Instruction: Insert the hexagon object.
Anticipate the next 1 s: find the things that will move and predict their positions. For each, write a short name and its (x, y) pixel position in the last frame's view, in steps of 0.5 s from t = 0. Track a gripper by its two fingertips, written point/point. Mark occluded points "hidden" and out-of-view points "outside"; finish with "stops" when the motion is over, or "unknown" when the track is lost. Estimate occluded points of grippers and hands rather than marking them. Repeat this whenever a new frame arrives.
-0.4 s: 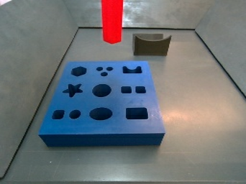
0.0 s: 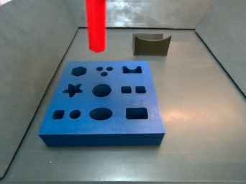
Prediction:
red hexagonal peg: (96, 16) (78, 36) (66, 50)
robot gripper: outside (63, 26)/(85, 28) (50, 41)/(71, 42)

